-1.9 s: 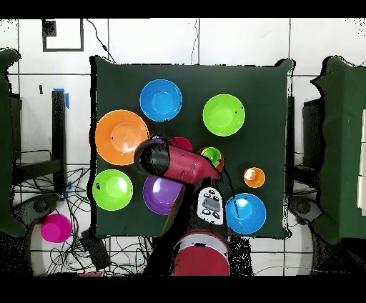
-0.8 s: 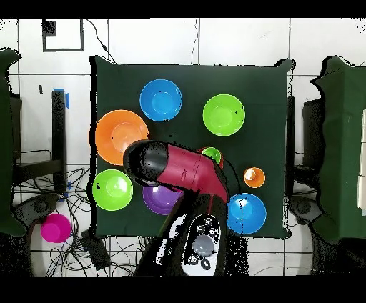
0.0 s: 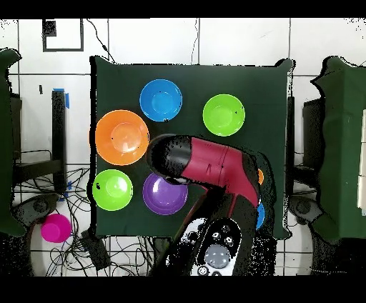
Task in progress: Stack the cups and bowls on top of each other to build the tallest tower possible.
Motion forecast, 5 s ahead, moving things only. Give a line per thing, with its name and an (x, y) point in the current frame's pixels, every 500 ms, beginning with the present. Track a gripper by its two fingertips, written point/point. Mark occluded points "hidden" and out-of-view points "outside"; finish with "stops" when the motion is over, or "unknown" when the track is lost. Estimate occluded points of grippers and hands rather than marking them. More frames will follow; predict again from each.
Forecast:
small green cup: hidden hidden hidden (211, 157) (211, 157) (211, 157) (209, 158) (205, 158) (200, 157) (200, 156) hidden
gripper: (204, 163)/(204, 163) (227, 163)/(227, 163) (225, 161)/(225, 161) (218, 166)/(218, 166) (216, 171)/(216, 171) (216, 168)/(216, 168) (215, 166)/(215, 166) (213, 165)/(213, 165) (207, 164)/(207, 164) (197, 172)/(197, 172) (200, 165)/(200, 165)

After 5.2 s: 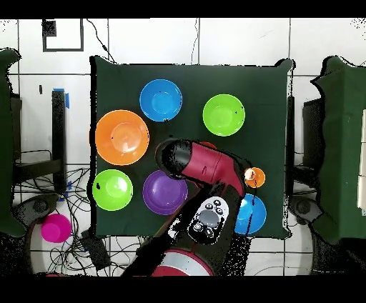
pink cup: (204, 174) (208, 175) (212, 175) (213, 175) (212, 174) hidden hidden hidden hidden hidden hidden
gripper: (202, 163)/(202, 163) (205, 163)/(205, 163) (209, 162)/(209, 162) (211, 162)/(211, 162) (210, 161)/(210, 161) (211, 156)/(211, 156) (211, 155)/(211, 155) (210, 156)/(210, 156) (208, 155)/(208, 155) stops

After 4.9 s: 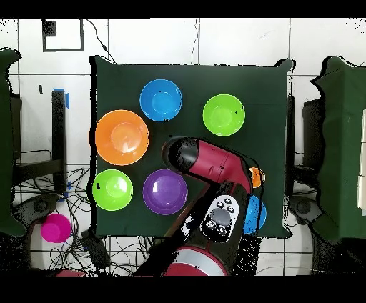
gripper: (206, 155)/(206, 155) (204, 154)/(204, 154) (202, 153)/(202, 153) (202, 151)/(202, 151) (203, 147)/(203, 147) (201, 145)/(201, 145) (198, 145)/(198, 145) (194, 143)/(194, 143) (195, 143)/(195, 143) stops

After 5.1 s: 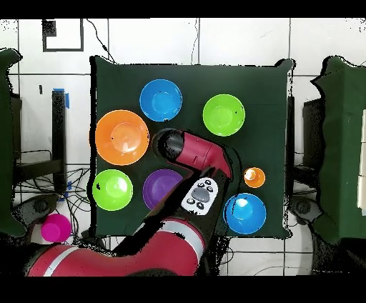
gripper: (197, 145)/(197, 145) (197, 145)/(197, 145) (201, 149)/(201, 149) (203, 151)/(203, 151) (203, 151)/(203, 151) (203, 149)/(207, 153) (203, 145)/(211, 153) (203, 144)/(210, 152) (202, 143)/(209, 151) (199, 145)/(206, 153) (197, 142)/(205, 151)

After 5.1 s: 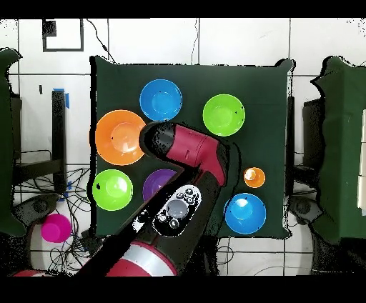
gripper: (193, 140)/(201, 149) (172, 138)/(181, 147) (156, 125)/(167, 136) (182, 96)/(192, 107) (189, 101)/(198, 111) (170, 106)/(180, 115) (161, 106)/(172, 115) (166, 108)/(177, 118) (167, 114)/(178, 123) (167, 122)/(177, 132) (163, 137)/(171, 147)

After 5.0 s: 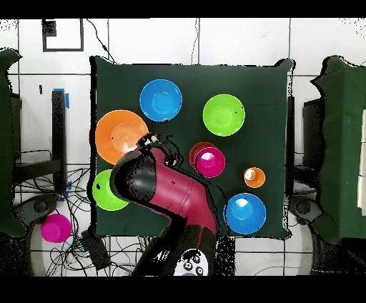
gripper: (163, 137)/(171, 147) (160, 141)/(168, 151) (161, 144)/(168, 154) (162, 146)/(169, 156) (162, 151)/(169, 161) (167, 167)/(174, 177) (181, 191)/(187, 202) (198, 213)/(203, 224) (194, 211)/(202, 220) (187, 218)/(195, 225) (183, 234)/(191, 241)

